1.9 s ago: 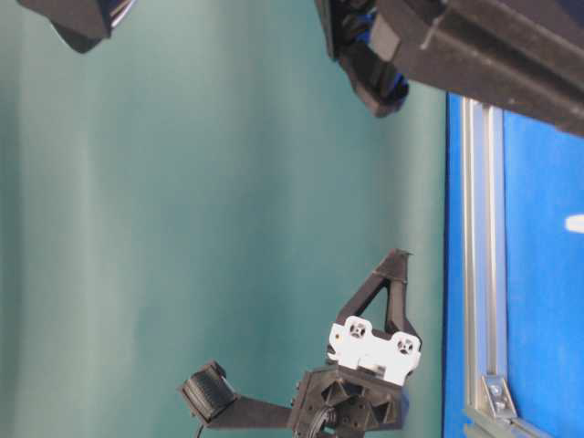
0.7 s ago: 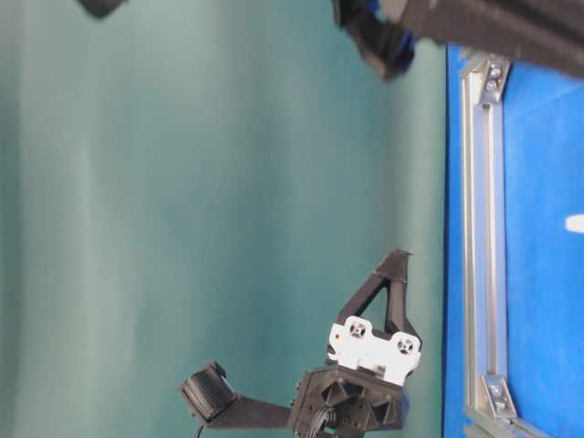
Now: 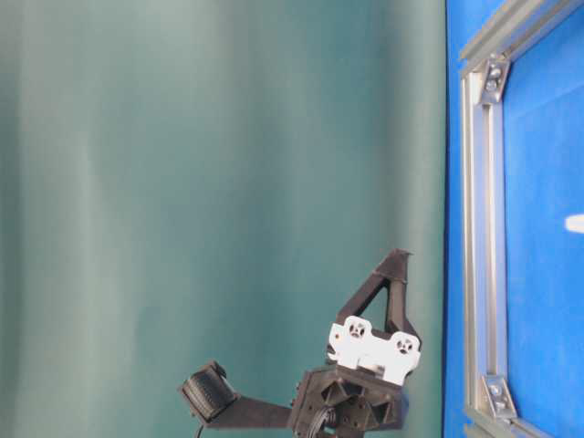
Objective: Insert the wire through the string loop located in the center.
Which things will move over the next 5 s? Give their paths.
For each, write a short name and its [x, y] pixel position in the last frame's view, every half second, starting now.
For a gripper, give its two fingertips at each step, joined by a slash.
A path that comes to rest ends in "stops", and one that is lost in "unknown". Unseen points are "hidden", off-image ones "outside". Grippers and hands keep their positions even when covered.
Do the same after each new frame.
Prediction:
left gripper: [403, 251]/[400, 249] [399, 250]/[395, 248] [395, 250]/[391, 248] [392, 249]/[389, 247] [392, 249]/[389, 247] [392, 249]/[389, 247] [393, 249]/[389, 247] [393, 249]/[390, 247] [394, 248]/[390, 246] [407, 246]/[403, 244] [447, 248]/[442, 245]
right gripper: outside outside outside [581, 67]/[574, 72] [581, 67]/[574, 72] [581, 67]/[574, 72] [582, 105]/[575, 111] [582, 153]/[576, 158] [582, 200]/[577, 205] [582, 209]/[577, 214] [582, 209]/[577, 214]

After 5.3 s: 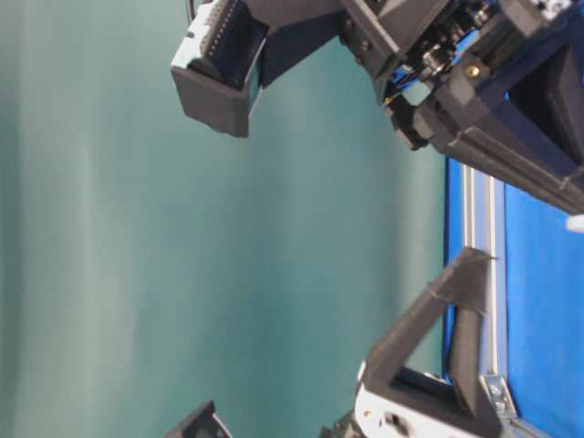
left gripper: [481, 253]/[474, 249] [537, 278]/[527, 272] [561, 286]/[535, 271] [575, 291]/[538, 265] [582, 311]/[575, 271] [582, 306]/[582, 278] [582, 306]/[582, 278] [582, 306]/[582, 278] [582, 303]/[582, 277] [582, 287]/[582, 277] [582, 284]/[582, 278]
right gripper: [582, 209]/[577, 214] [582, 209]/[577, 214] [582, 209]/[577, 214] [582, 209]/[577, 214] [582, 209]/[577, 214] [582, 209]/[577, 214] [582, 209]/[577, 214] [582, 209]/[577, 214] [582, 209]/[577, 213] [582, 208]/[579, 213] [582, 192]/[578, 213]

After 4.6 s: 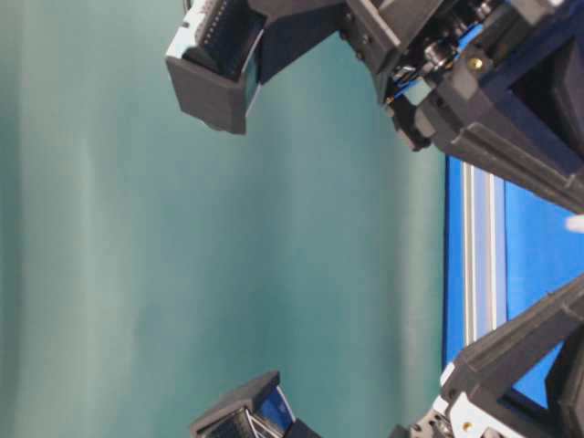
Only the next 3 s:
left gripper: [582, 283]/[582, 276] [582, 285]/[582, 278] [582, 287]/[582, 280] [582, 312]/[582, 306] outside outside outside
right gripper: [582, 208]/[579, 213] [582, 186]/[577, 213] [582, 164]/[575, 214] stops

